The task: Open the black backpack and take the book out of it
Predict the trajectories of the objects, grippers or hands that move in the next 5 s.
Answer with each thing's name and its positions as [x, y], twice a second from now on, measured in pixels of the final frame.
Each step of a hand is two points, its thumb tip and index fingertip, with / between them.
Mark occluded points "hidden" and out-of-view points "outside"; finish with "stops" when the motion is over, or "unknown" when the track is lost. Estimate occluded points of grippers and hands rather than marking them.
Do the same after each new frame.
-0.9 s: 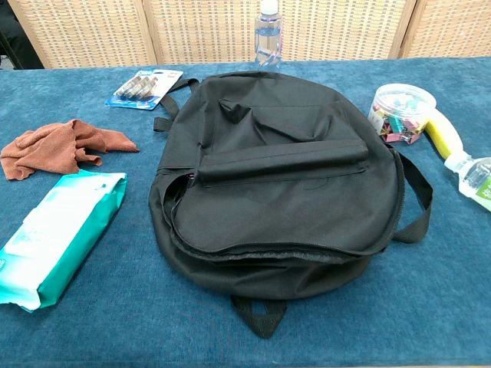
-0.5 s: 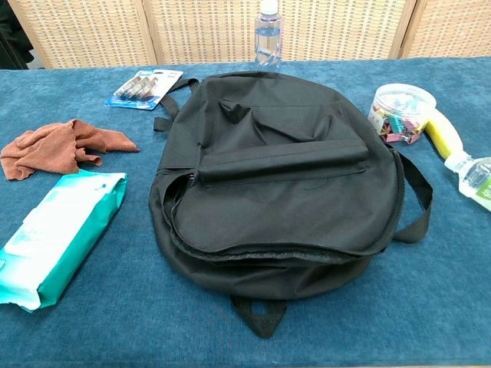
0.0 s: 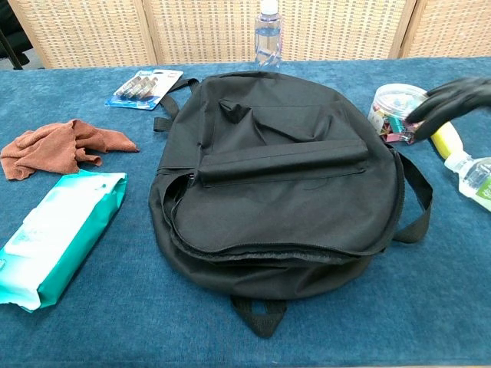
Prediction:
black backpack: [278, 186] [278, 186] [278, 186] [278, 186] [278, 185] [278, 179] [278, 166] [279, 158] [280, 152] [280, 147] [279, 144]
left robot hand: outside outside outside outside outside outside [61, 153]/[114, 47] [149, 187]/[201, 90] [233, 224]/[283, 143] [273, 239]/[318, 165] [283, 239]/[327, 173]
right robot hand: [489, 215]/[416, 138] [355, 276]/[294, 203] [334, 268]/[289, 216] [317, 244]/[292, 217] [308, 174]/[302, 166] [302, 85]/[299, 74] [302, 43]/[299, 33] [302, 28]/[302, 17] [304, 14]/[305, 4] outside outside

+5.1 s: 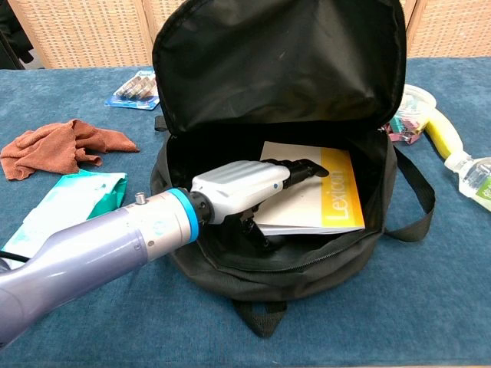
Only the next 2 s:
black backpack: [278, 144] [285, 144] [292, 146] [297, 149] [290, 169]
white and yellow book: [305, 189] [307, 176] [301, 168] [209, 125] [86, 50]
left robot hand: [284, 238]/[328, 174] [293, 206]/[325, 180] [289, 176]/[307, 169] [174, 79]/[186, 44] outside
right robot hand: outside outside outside [373, 3]/[372, 0] [383, 63]/[380, 52]

